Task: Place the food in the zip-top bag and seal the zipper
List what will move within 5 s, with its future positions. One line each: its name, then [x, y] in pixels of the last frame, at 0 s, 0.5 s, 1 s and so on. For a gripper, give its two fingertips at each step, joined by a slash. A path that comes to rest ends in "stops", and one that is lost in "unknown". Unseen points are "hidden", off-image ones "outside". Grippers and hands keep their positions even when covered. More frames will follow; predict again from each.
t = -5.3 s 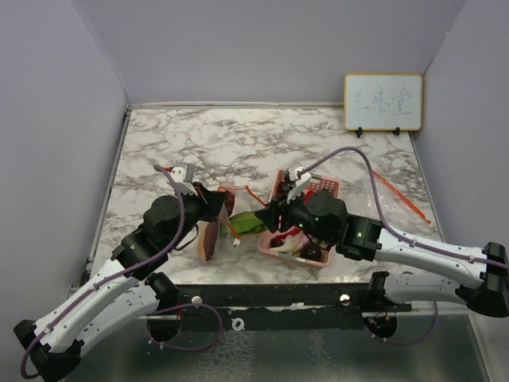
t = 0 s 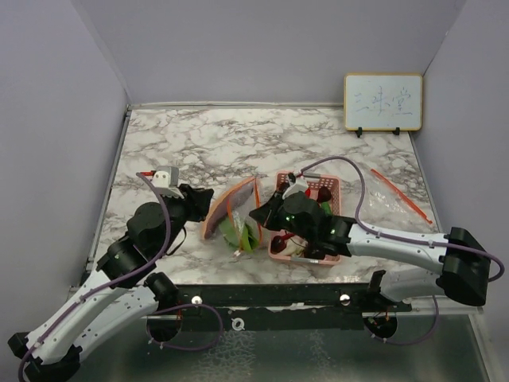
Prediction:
clear zip-top bag with orange zipper: [235, 216] [237, 212] [239, 208] [241, 203] [238, 202] [226, 208] [227, 204] [235, 202] [238, 201] [240, 201] [239, 205]
green leafy vegetable: [239, 234] [239, 230] [240, 226] [241, 222] [234, 220] [215, 223] [223, 218] [228, 218] [232, 217] stops
brown and orange meat slice: [224, 207] [232, 202] [239, 198] [246, 193] [242, 192] [214, 200] [215, 197] [228, 193] [232, 193] stops
purple eggplant: hidden hidden hidden hidden [313, 227] [313, 227] [313, 227] [315, 225] [314, 224] [311, 196] [265, 175]
robot's left gripper: [206, 188]/[213, 189] [210, 202]/[221, 207] [210, 215]/[217, 217] [217, 205]/[223, 205] [209, 189]/[210, 189] [212, 199]/[213, 199] [209, 189]/[210, 189] [216, 191]/[217, 191] [222, 191]/[222, 191] stops
robot's right gripper: [250, 212]/[251, 212] [243, 187]/[244, 188] [243, 184]/[244, 184] [248, 185]/[248, 186] [270, 185]/[271, 186] [265, 199]/[277, 200] [288, 213]/[318, 216] [309, 216]/[331, 222] [310, 219]/[320, 221] [307, 185]/[317, 186] [249, 161]/[258, 158]

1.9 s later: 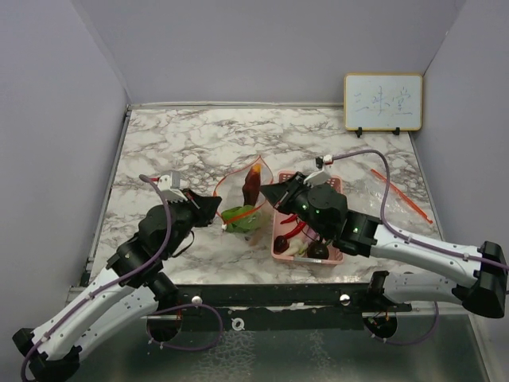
clear zip-top bag with orange zipper: [243, 200] [226, 209] [226, 206] [233, 203] [237, 201] [240, 201] [239, 203] [238, 206] [236, 209] [235, 217] [234, 220]
green leafy vegetable: [242, 219] [214, 224] [220, 220] [226, 218] [231, 217] [234, 216] [234, 218] [233, 220] [234, 225] [236, 233] [235, 235]
brown and orange meat slice: [251, 189] [215, 201] [213, 199] [225, 194] [231, 193] [234, 193] [233, 194] [231, 198] [227, 207] [224, 215] [223, 214]
purple eggplant: [313, 227] [313, 227] [313, 227] [315, 226] [315, 224] [312, 207] [279, 179] [245, 178] [243, 197] [240, 207] [236, 209]
robot's left gripper: [218, 197]/[219, 197] [209, 194]/[209, 194] [211, 193]/[212, 193] [212, 190]/[213, 190] [222, 191]/[222, 191] stops
robot's right gripper: [261, 186]/[262, 187] [264, 194]/[272, 195] [281, 207]/[310, 210] [312, 213]/[336, 219] [308, 217]/[322, 220] [311, 205]/[321, 208] [271, 160]/[280, 158] [242, 166]/[252, 162] [236, 191]/[247, 185] [230, 208]/[240, 201] [225, 220]/[251, 203]

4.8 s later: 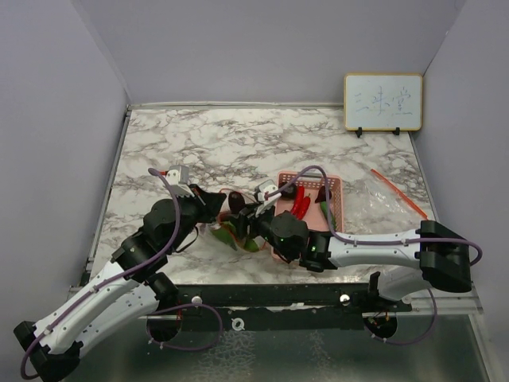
clear zip-top bag with orange zipper: [234, 222] [235, 217] [234, 218] [231, 221] [234, 217] [233, 214] stops
green leafy vegetable: [235, 237] [235, 231] [234, 230] [228, 235] [235, 230] [231, 229] [227, 227] stops
brown and orange meat slice: [223, 217] [224, 210] [224, 209] [224, 210] [225, 207] [227, 204] [228, 202] [229, 202] [230, 203] [228, 204] [226, 206]
purple eggplant: [237, 211] [235, 207] [233, 208] [228, 212] [230, 208] [232, 205] [234, 202] [237, 201] [241, 201] [241, 203] [239, 206]
robot's right gripper: [228, 215]/[242, 206] [230, 203]/[258, 185] [226, 212]/[245, 199] [224, 210]/[237, 202] [231, 206]/[242, 202] [250, 186]/[260, 187] [232, 199]/[241, 201] [231, 198]/[252, 199] [226, 203]/[240, 194] [217, 231]/[222, 220] [222, 231]/[224, 225]

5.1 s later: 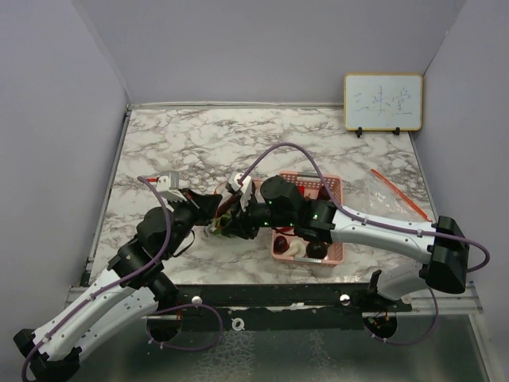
clear zip-top bag with orange zipper: [233, 212] [233, 225] [233, 238] [237, 235] [241, 231] [244, 227] [246, 222] [245, 224] [240, 233] stops
green leafy vegetable: [226, 224] [233, 232] [239, 240] [245, 239] [249, 238] [250, 234] [250, 226] [248, 227] [246, 234] stops
brown and orange meat slice: [226, 206] [220, 233] [214, 259] [218, 259] [222, 255] [224, 251] [226, 247] [225, 250] [222, 257] stops
purple eggplant: [239, 207] hidden hidden hidden hidden hidden [264, 215] [262, 217] [259, 220] [260, 219] [263, 216]
robot's left gripper: [220, 194]/[220, 194] [205, 187]/[219, 187] [199, 190]/[214, 200] [229, 205]/[240, 219] [238, 205]/[243, 213] [241, 210]/[241, 210] [238, 211]/[238, 211] [237, 218]/[237, 218] [238, 219]/[238, 220] stops
robot's right gripper: [222, 230]/[224, 227] [227, 224]/[227, 222] [236, 213]/[237, 212] [244, 212]/[244, 211] [244, 214]/[245, 212] [245, 214]/[245, 212] [247, 214]/[251, 207] [254, 198]/[256, 194] [245, 208]/[247, 204] [249, 215]/[250, 214] [257, 190]/[259, 187]

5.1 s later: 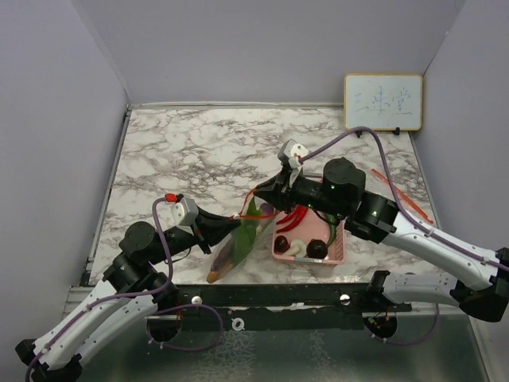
clear zip-top bag with orange zipper: [241, 236] [240, 243] [239, 249] [239, 242] [240, 242] [242, 244] [242, 245] [240, 242] [239, 240] [240, 240] [244, 240]
green leafy vegetable: [247, 231] [244, 243] [241, 255] [244, 241] [248, 237] [247, 240] [246, 242] [244, 240] [241, 238] [243, 237] [247, 236]
brown and orange meat slice: [224, 259] [217, 266] [210, 272] [218, 263] [224, 263] [223, 263] [222, 263] [220, 260] [219, 257] [221, 256] [227, 256]
purple eggplant: [263, 216] [263, 226] [262, 237] [264, 229] [265, 222] [265, 225] stops
robot's left gripper: [240, 220]/[240, 221] [241, 221]/[241, 222] [239, 224]/[239, 224] [241, 223]/[242, 223] [243, 223]/[244, 223] [243, 223]/[243, 224] [242, 224]/[243, 225] [242, 225]/[242, 225] [233, 222]/[234, 222] [223, 214]/[224, 215] [213, 189]/[233, 221]
robot's right gripper: [253, 191]/[255, 188] [239, 207]/[240, 205] [259, 221]/[261, 219] [253, 198]/[257, 187] [243, 226]/[242, 199] [236, 226]/[234, 210] [237, 226]/[235, 215] [236, 222]/[235, 220] [243, 215]/[243, 213] [250, 211]/[250, 208] [255, 216]/[255, 214]

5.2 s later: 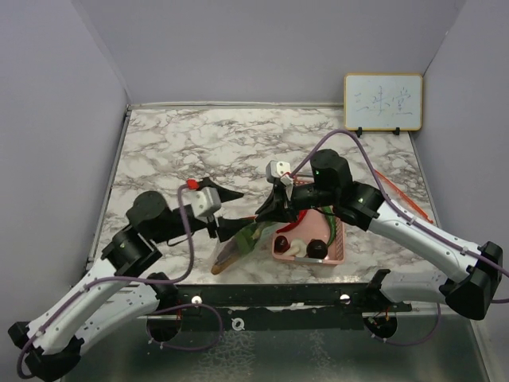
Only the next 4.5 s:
clear zip-top bag with orange zipper: [246, 240] [248, 237] [249, 234] [248, 229] stops
green leafy vegetable: [248, 236] [250, 232] [251, 228] [249, 223] [248, 218] stops
brown and orange meat slice: [229, 255] [233, 251] [236, 248] [236, 249] [235, 250] [235, 250] stops
purple eggplant: [263, 226] [265, 223] [266, 219] [262, 212] stops
robot's left gripper: [245, 195]/[253, 218] [249, 213]/[253, 225] [248, 214]/[248, 214] [237, 212]/[237, 213] [241, 210]/[242, 211] [243, 210]/[243, 211] [246, 207]/[246, 208] [239, 210]/[239, 211] stops
robot's right gripper: [256, 217]/[255, 215] [259, 217]/[258, 215] [259, 213]/[260, 205] [263, 195]/[267, 187] [250, 192]/[256, 185] [251, 189]/[252, 188] [254, 192]/[255, 191] [260, 196]/[262, 195] [259, 194]/[269, 184] [257, 189]/[261, 180]

